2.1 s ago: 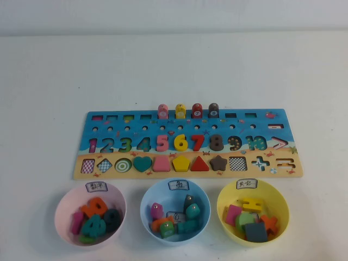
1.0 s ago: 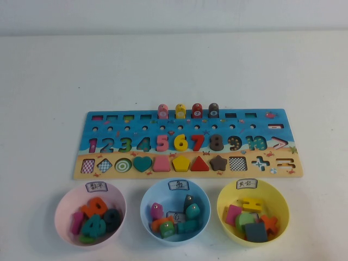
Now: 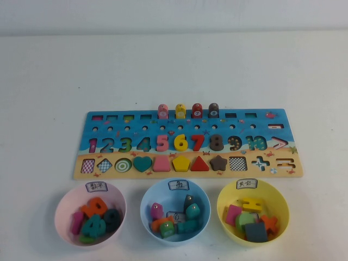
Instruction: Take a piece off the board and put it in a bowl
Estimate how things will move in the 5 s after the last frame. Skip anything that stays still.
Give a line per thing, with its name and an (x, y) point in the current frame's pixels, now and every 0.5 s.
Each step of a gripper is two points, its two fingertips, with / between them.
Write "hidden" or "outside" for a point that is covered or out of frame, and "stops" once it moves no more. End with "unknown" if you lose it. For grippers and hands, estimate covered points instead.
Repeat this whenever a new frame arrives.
robot's right gripper: outside (347, 207)/(347, 207) (299, 164)/(299, 164) (238, 157)/(238, 157) (232, 163)/(232, 163) (223, 178)/(223, 165) (218, 169)/(216, 152) (219, 172)/(217, 154) stops

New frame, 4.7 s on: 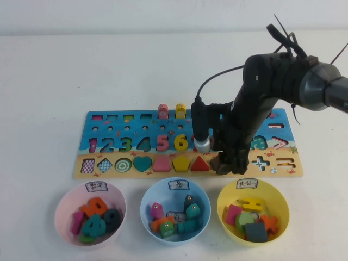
brown star piece: (219, 163) (219, 163) (219, 163) (219, 163) (219, 163) (219, 163) (219, 163) (219, 163) (219, 163) (219, 157) (217, 137)
robot's right gripper: (221, 172)/(218, 152) (220, 173)/(218, 154) (220, 172)/(218, 155) (222, 172)/(220, 155) (223, 171)/(220, 154) (222, 171)/(219, 154) (220, 171)/(218, 155) (219, 171)/(218, 158) (220, 170)/(218, 158) (220, 163)/(218, 150) (215, 137)/(222, 125)

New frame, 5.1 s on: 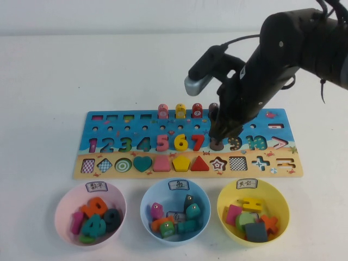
brown star piece: (217, 133) (222, 154) (258, 209) (260, 215) hidden hidden hidden (264, 232) stops
robot's right gripper: (215, 135)/(224, 125) (231, 168)/(246, 162) (255, 211)/(269, 203) (256, 218)/(271, 211) (254, 227)/(269, 222) (253, 227)/(270, 221) (253, 212)/(268, 207) (302, 212)/(302, 212) outside outside outside

